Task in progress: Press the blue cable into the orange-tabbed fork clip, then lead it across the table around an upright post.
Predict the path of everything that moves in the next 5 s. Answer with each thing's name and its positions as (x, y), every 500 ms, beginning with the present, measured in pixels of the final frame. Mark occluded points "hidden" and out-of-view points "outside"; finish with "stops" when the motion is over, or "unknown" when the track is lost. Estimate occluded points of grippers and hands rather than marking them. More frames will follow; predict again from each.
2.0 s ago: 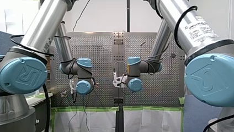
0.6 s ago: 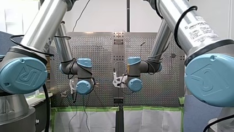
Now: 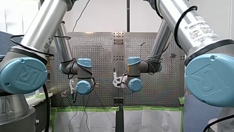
robot's right gripper: (125, 78) (125, 78) (125, 78) (125, 78) (125, 78) (125, 78) (125, 78) (125, 78) (125, 78) (126, 84) (127, 92)

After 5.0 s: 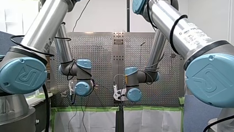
thin blue cable: (83, 112) (82, 112) (83, 112) (79, 113) (77, 114) (76, 114) stops
robot's left gripper: (92, 82) (91, 80) (90, 82) (87, 86) (84, 89) (81, 89) (79, 92) (80, 94) (80, 91) stops
robot's right gripper: (127, 92) (128, 83) (123, 83) (122, 88) (119, 90) (117, 91) (117, 91) (119, 89) stops

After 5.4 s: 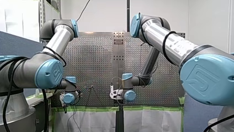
thin blue cable: (75, 114) (74, 114) (76, 114) (77, 114) (78, 114) (78, 113) (78, 113) (79, 113) (78, 114) (80, 114) (85, 114)
robot's left gripper: (79, 93) (79, 94) (80, 92) (82, 91) (83, 89) (83, 87) (82, 87) (83, 90) (81, 94) (81, 98) (81, 95)
robot's right gripper: (119, 92) (116, 90) (117, 90) (120, 94) (121, 91) (124, 87) stops

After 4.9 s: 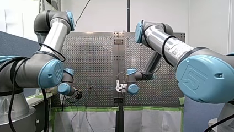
robot's left gripper: (81, 96) (83, 94) (83, 92) (80, 87) (83, 87) (86, 90) (87, 91) (87, 91) (86, 91) (87, 92) (89, 92)

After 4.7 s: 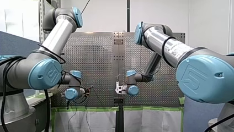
robot's left gripper: (87, 92) (92, 92) (99, 88) (99, 89) (99, 88) (100, 91) (100, 93) (100, 92) (100, 90) (101, 87) (99, 87)

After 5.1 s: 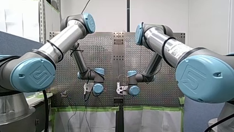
thin blue cable: (86, 112) (86, 112) (87, 111) (88, 110) (88, 108) (86, 106) (85, 103) (86, 101) (87, 99) (88, 97) (88, 95)
robot's left gripper: (99, 87) (100, 87) (99, 86) (100, 87) (101, 80) (102, 71) (104, 62) (106, 59) (107, 52) (109, 48) (112, 43)
robot's right gripper: (125, 89) (125, 89) (125, 89) (127, 88) (126, 80) (125, 69) (125, 61) (126, 53) (127, 49) (128, 45) (130, 40)

